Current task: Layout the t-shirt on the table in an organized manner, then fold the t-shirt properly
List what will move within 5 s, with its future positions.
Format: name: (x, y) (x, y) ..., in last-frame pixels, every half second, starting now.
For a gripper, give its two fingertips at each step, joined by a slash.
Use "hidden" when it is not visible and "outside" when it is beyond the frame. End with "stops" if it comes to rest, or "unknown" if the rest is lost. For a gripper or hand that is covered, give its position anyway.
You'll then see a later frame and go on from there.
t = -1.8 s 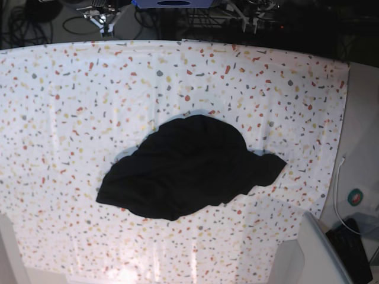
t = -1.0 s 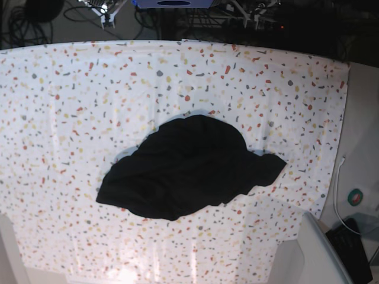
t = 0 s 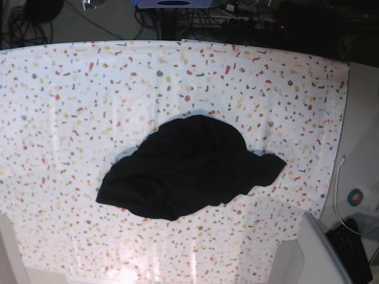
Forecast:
black t-shirt: (187, 169) (187, 169) (187, 169) (187, 169) (176, 165) (164, 161) (159, 156) (162, 135) (152, 144) (151, 175) (165, 155)
robot's left gripper: outside (299, 18)/(299, 18) (288, 103)/(288, 103) (289, 106)/(266, 109) (248, 115)/(247, 115) (224, 119)/(212, 119) (211, 128)/(188, 131) (234, 110)/(233, 111) (225, 161)/(224, 161) (232, 249)/(231, 250) (248, 102)/(247, 102)
robot's right gripper: outside (47, 24)/(47, 24) (100, 178)/(83, 179) (138, 200)/(121, 205) (73, 156)/(72, 156) (57, 142)/(56, 142) (58, 142)/(57, 142) (48, 122)/(47, 122) (30, 167)/(28, 167) (3, 228)/(2, 228) (43, 116)/(42, 116)

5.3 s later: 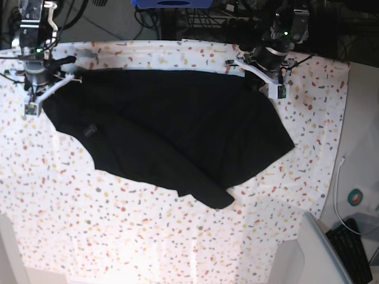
black t-shirt: (173, 124) (171, 133) (182, 135) (178, 128) (178, 128) (161, 140) (142, 163) (145, 168) (152, 154) (162, 138) (173, 121)
robot's left gripper: (251, 91)/(250, 91) (253, 169)/(252, 169) (286, 129)/(285, 129) (290, 136)/(289, 137) (290, 133)/(289, 133) (291, 157)/(290, 157) (275, 166)/(261, 169) (296, 106)/(277, 109) (234, 180)/(213, 183) (251, 114)/(251, 114) (290, 129)/(275, 131)
robot's right gripper: (45, 101)/(44, 100) (19, 145)/(18, 144) (72, 89)/(70, 88) (77, 127)/(55, 125) (95, 115)/(73, 113) (69, 138)/(68, 137) (46, 187)/(45, 187) (43, 198)/(41, 198) (44, 188)/(43, 188) (43, 156)/(42, 156) (51, 138)/(50, 138)

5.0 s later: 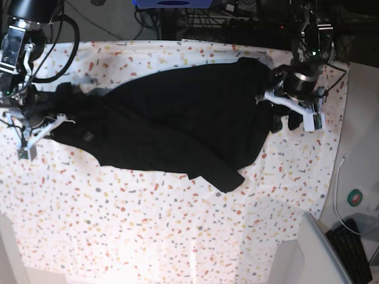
black t-shirt: (173, 121) (173, 121) (175, 123) (165, 122) (146, 122) (129, 137) (129, 135) (128, 122) (150, 149) (175, 180) (181, 186)
robot's left gripper: (290, 129)/(275, 131) (263, 178)/(238, 188) (241, 183)/(240, 183) (329, 177)/(328, 178) (319, 156)/(318, 157) (292, 154)/(291, 155) (292, 154)/(291, 155) (296, 135)/(294, 136) (306, 199)/(304, 199) (289, 229)/(275, 238) (251, 148)/(227, 154)
robot's right gripper: (51, 138)/(50, 138) (51, 139)/(50, 139) (50, 140)/(49, 140) (14, 131)/(14, 131) (25, 134)/(24, 133) (21, 158)/(1, 151) (56, 107)/(37, 100) (41, 69)/(41, 69) (6, 193)/(5, 193) (89, 273)/(70, 271) (43, 208)/(26, 203)

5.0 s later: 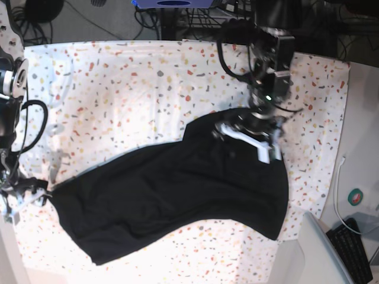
black t-shirt: (180, 186) (195, 176) (205, 168) (207, 167) (211, 154) (211, 152) (209, 155) (208, 156) (208, 156) (208, 156) (201, 154)
robot's left gripper: (258, 151)/(232, 158) (248, 120)/(248, 120) (297, 106)/(297, 106) (300, 103)/(300, 103) (305, 100)/(305, 100) (328, 115)/(328, 115) (327, 104)/(326, 104) (320, 104)/(320, 104) stops
robot's right gripper: (43, 208)/(25, 202) (58, 208)/(58, 208) (74, 177)/(60, 176) (78, 174)/(63, 171) (76, 145)/(75, 145) (113, 238)/(112, 237) (98, 192)/(85, 189) (115, 157)/(101, 154) (124, 153)/(123, 153) (117, 173)/(116, 173) (124, 156)/(124, 156)

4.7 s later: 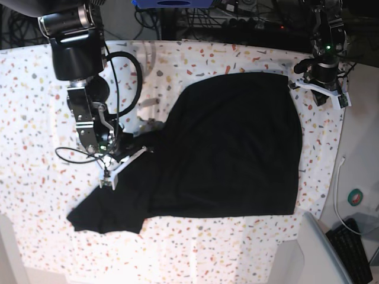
black t-shirt: (208, 156) (195, 152) (181, 145) (167, 135) (162, 133) (163, 134) (163, 134) (162, 134) (162, 134) (160, 132) (158, 140)
robot's left gripper: (321, 103)/(321, 103) (322, 103)/(322, 103) (307, 113)/(307, 113) (251, 117)/(251, 117) (284, 114)/(284, 114) (298, 134)/(297, 134) (325, 90)/(307, 100) (298, 76)/(280, 85) (303, 66)/(287, 78) (279, 70)/(275, 72) (286, 105)/(286, 105)
robot's right gripper: (122, 157)/(122, 157) (99, 140)/(99, 140) (47, 79)/(47, 79) (29, 139)/(28, 139) (26, 114)/(25, 114) (26, 126)/(26, 126) (49, 135)/(30, 126) (57, 123)/(40, 117) (51, 120)/(50, 120) stops

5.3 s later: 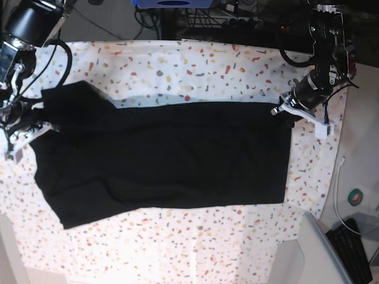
black t-shirt: (156, 155) (158, 141) (166, 149) (161, 149) (161, 148) (161, 141) (160, 134) (160, 131) (162, 144) (162, 154) (162, 154)
robot's left gripper: (280, 124)/(279, 124) (288, 94)/(287, 94) (282, 97)/(282, 97) (283, 96)/(282, 96) (283, 95)/(282, 96) (289, 84)/(288, 84) (293, 78)/(292, 78) (294, 76)/(293, 76) (288, 104)/(288, 104) (293, 112)/(293, 112) (285, 122)/(284, 122)
robot's right gripper: (40, 133)/(39, 132) (43, 117)/(42, 116) (60, 161)/(59, 160) (45, 125)/(27, 119) (42, 115)/(42, 115) (35, 72)/(34, 71) (36, 58)/(35, 58) (64, 85)/(63, 85) (63, 140)/(63, 140) (53, 159)/(52, 158) (51, 159)/(50, 158)

